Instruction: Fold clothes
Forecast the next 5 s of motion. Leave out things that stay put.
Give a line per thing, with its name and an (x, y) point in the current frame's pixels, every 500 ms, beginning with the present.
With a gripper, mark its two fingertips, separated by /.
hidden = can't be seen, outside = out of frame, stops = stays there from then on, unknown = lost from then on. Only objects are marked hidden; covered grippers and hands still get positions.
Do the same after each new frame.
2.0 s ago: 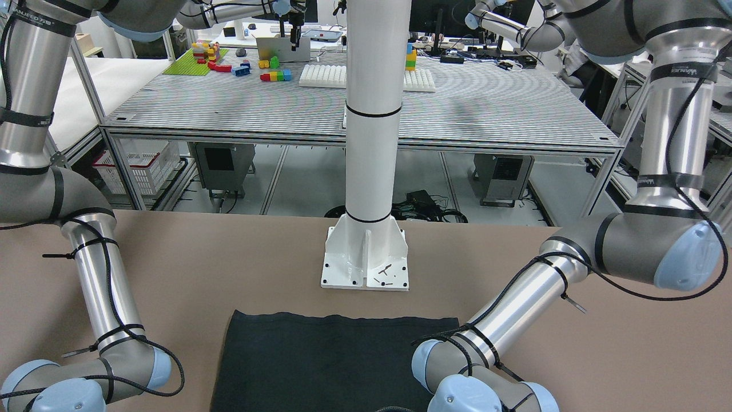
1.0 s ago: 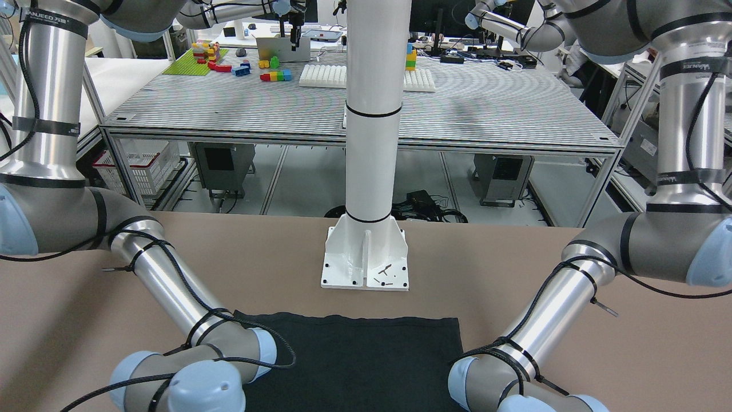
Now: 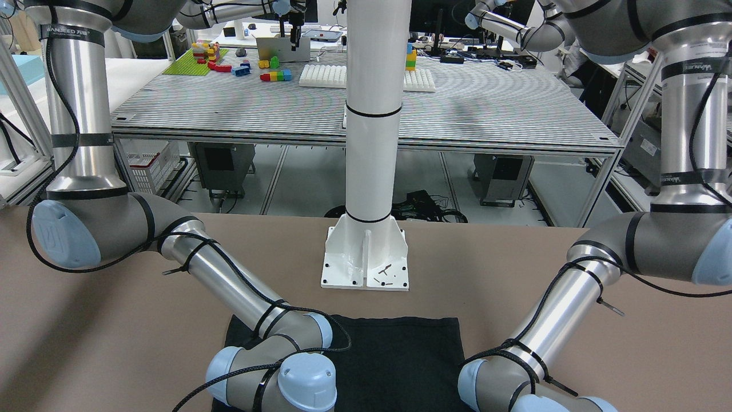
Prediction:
left gripper: outside outside (224, 410)/(258, 407) (222, 390)/(254, 388) (219, 357)/(248, 355) (216, 324)/(241, 323) (215, 316)/(239, 315) (215, 316)/(239, 315) (214, 317)/(238, 316) (213, 318)/(236, 318) (221, 317)/(239, 317)
right gripper: outside outside (426, 411)/(460, 411) (430, 390)/(463, 392) (438, 357)/(468, 360) (445, 324)/(472, 327) (448, 316)/(468, 320) (448, 317)/(461, 322) stops

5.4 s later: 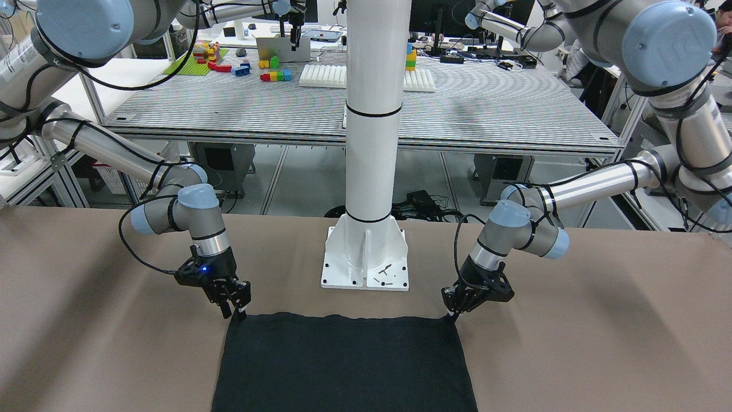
black t-shirt: (344, 365) (344, 363) (344, 362) (343, 357) (341, 347) (342, 328) (340, 330) (337, 350) (333, 364) (329, 374) (326, 382)
left gripper: (226, 317)/(241, 317) (233, 313)/(244, 313) (239, 309)/(246, 308) (243, 293)/(247, 291) (245, 257)/(249, 256) (251, 230)/(255, 228) (234, 242)/(238, 240) (195, 293)/(200, 291) (176, 338)/(180, 336) (169, 379)/(174, 377) (164, 411)/(172, 409)
right gripper: (451, 317)/(455, 320) (447, 312)/(452, 316) (444, 307)/(448, 311) (440, 295)/(444, 298) (436, 270)/(440, 273) (434, 241)/(438, 246) (444, 257)/(447, 262) (463, 314)/(468, 319) outside outside outside

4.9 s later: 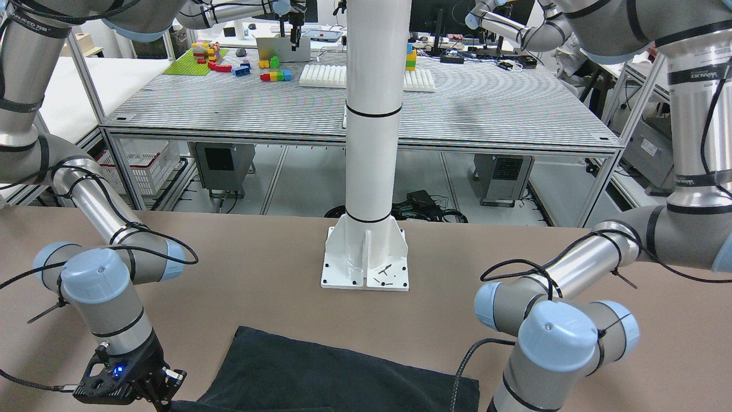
left gripper: (164, 411)/(169, 409) (168, 411)/(184, 410) (172, 411)/(198, 411) (174, 411)/(204, 411) stops
right gripper: outside outside outside outside (462, 395)/(495, 406) (462, 393)/(482, 399) (465, 394)/(477, 399) (468, 395)/(472, 398) outside outside outside

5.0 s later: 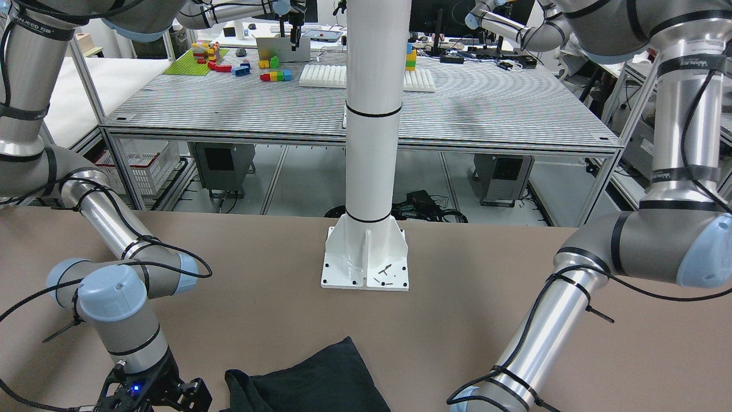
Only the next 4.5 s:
left gripper: (175, 411)/(205, 411) (178, 411)/(207, 411) (183, 411)/(213, 411) (193, 411)/(223, 411) (205, 411)/(231, 411) (218, 411)/(237, 410) (231, 411)/(242, 409) (231, 403)/(250, 402) (228, 392)/(259, 394) (225, 383)/(265, 387)

